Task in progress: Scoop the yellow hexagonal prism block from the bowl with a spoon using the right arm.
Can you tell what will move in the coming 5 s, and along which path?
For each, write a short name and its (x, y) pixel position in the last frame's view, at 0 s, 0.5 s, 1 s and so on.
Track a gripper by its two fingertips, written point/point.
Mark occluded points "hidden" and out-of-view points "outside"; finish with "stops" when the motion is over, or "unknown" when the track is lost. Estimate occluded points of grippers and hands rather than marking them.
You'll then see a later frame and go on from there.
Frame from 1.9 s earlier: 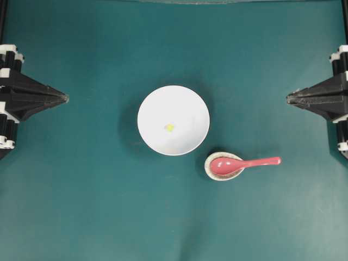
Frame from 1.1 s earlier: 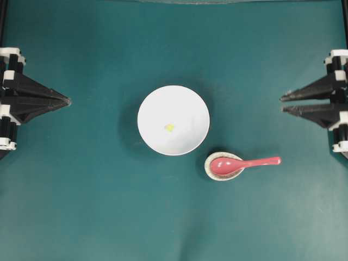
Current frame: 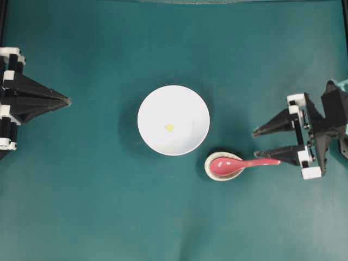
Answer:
robot's right gripper: (262, 161)/(256, 128) (258, 171)/(253, 140) (258, 174)/(254, 144) (259, 179)/(254, 149) (258, 177)/(254, 151) (255, 170)/(253, 152) (256, 172)/(253, 154) (257, 170)/(255, 149) (258, 173)/(255, 148) (257, 173)/(254, 145) (254, 172)/(251, 143)

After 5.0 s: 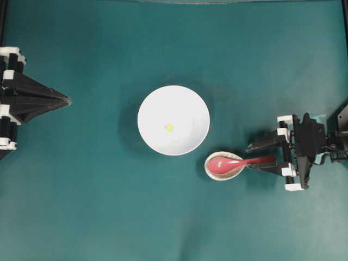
red spoon: (238, 164) (238, 164) (238, 164) (238, 164) (238, 164) (238, 164) (238, 164) (237, 164) (236, 160) (231, 147) (226, 126)
robot's right gripper: (254, 172)/(251, 143) (252, 175)/(248, 147) (254, 177)/(250, 149) (255, 177)/(250, 149) (253, 177)/(248, 150) (253, 177)/(249, 149) (253, 176)/(249, 149) (252, 172)/(249, 153) (254, 172)/(250, 152) (247, 156)/(245, 136) (236, 134)/(236, 113)

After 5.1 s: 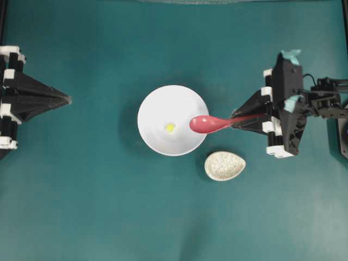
red spoon: (225, 122) (212, 116) (207, 118) (202, 119) (197, 120) (189, 120) (183, 120) (177, 119) (172, 118) (170, 116) (167, 112)
yellow hexagonal block: (170, 128) (170, 128) (170, 128) (170, 128) (170, 128) (164, 128) (157, 128) (151, 126) (145, 123) (143, 120) (144, 114)
robot's right gripper: (235, 130)/(235, 109) (225, 120)/(225, 100) (211, 123)/(211, 104) (210, 125)/(210, 106) (206, 126)/(207, 108) (197, 125)/(197, 107) (188, 125)/(189, 107) (181, 125)/(182, 106) (176, 124)/(177, 105) (173, 120)/(174, 101) (170, 118)/(171, 99)

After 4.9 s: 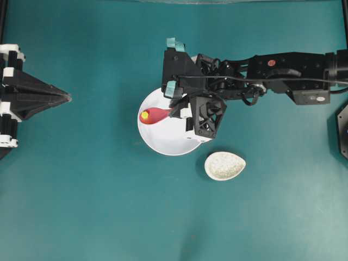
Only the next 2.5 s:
red spoon: (167, 113) (165, 106) (174, 96) (182, 93) (191, 91) (196, 90)
yellow hexagonal block: (145, 115) (143, 107) (153, 95) (161, 93) (169, 91) (173, 89)
robot's left gripper: (64, 94)/(64, 102) (64, 95)/(63, 102) (64, 94)/(63, 102) (64, 94)/(63, 102) (62, 94)/(61, 102) (58, 92)/(57, 100)
robot's right gripper: (170, 119)/(172, 100) (174, 112)/(175, 92) (188, 106)/(190, 83) (213, 104)/(214, 80) (213, 102)/(214, 78) (215, 101)/(216, 76)

